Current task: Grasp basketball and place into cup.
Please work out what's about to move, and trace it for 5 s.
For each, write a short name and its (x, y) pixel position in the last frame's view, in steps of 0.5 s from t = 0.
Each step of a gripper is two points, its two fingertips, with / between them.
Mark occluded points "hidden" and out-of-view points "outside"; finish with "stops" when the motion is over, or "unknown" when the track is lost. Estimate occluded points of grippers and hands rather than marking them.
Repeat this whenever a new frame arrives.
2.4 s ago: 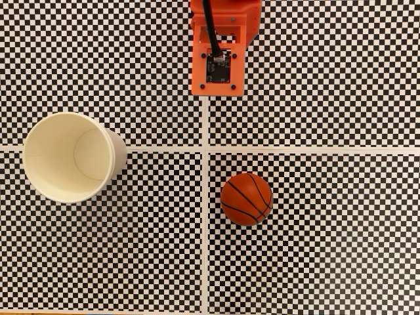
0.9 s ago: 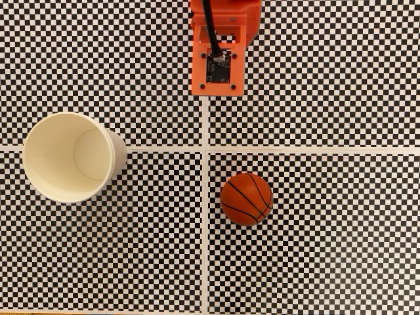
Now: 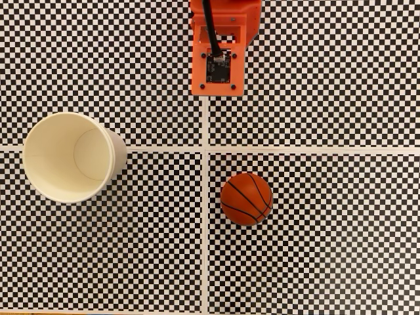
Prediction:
orange robot gripper: (214, 50)/(225, 50) (214, 50)/(225, 50) (214, 50)/(225, 50) (215, 65)/(228, 65) (217, 80)/(230, 80) (218, 133)/(231, 135) (219, 166)/(234, 168) (209, 179)/(247, 176) (193, 194)/(266, 182) (177, 209)/(285, 189) (185, 208)/(281, 194)

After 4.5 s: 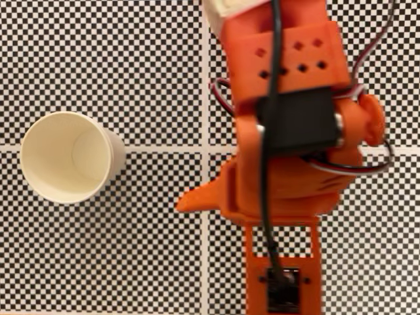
small orange basketball: hidden hidden hidden hidden hidden (240, 198) (240, 198) (235, 198) (198, 190) (142, 177) (84, 162)
orange robot gripper: (177, 209)/(285, 189) (185, 208)/(281, 194) (187, 209)/(272, 198) (190, 206)/(267, 198) (198, 201)/(266, 195) (206, 195)/(265, 193) (212, 191)/(265, 194) (207, 189)/(262, 195) (167, 178)/(228, 191) (109, 160)/(175, 183) (48, 140)/(117, 172)

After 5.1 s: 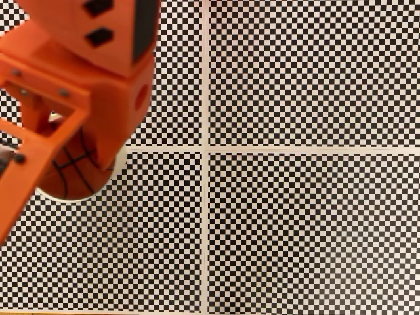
small orange basketball: (72, 158) (34, 178) (14, 159) (31, 151) (34, 156) (27, 156) (83, 151) (102, 146) stops
white paper cup: (73, 157) (73, 157) (73, 157) (73, 157) (73, 157) (73, 157) (83, 154) (90, 150) stops
orange robot gripper: (34, 136)/(104, 169) (1, 152)/(67, 195) (0, 130)/(43, 178) (0, 124)/(58, 169) (0, 128)/(61, 173) (0, 127)/(60, 178) (0, 134)/(66, 183) (0, 140)/(63, 188) (30, 164)/(89, 193) (91, 150)/(121, 163) (190, 93)/(213, 94)

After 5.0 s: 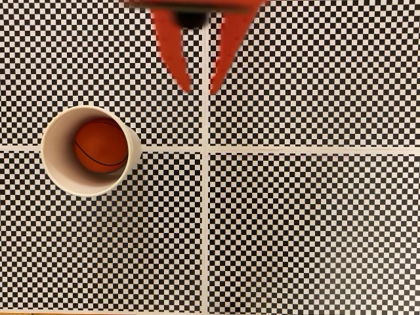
orange robot gripper: (190, 93)/(213, 94) (198, 83)/(221, 84) (207, 73)/(230, 75) (204, 102)/(219, 103) (205, 87)/(219, 88) (207, 57)/(220, 58) (211, 52)/(223, 53) stops

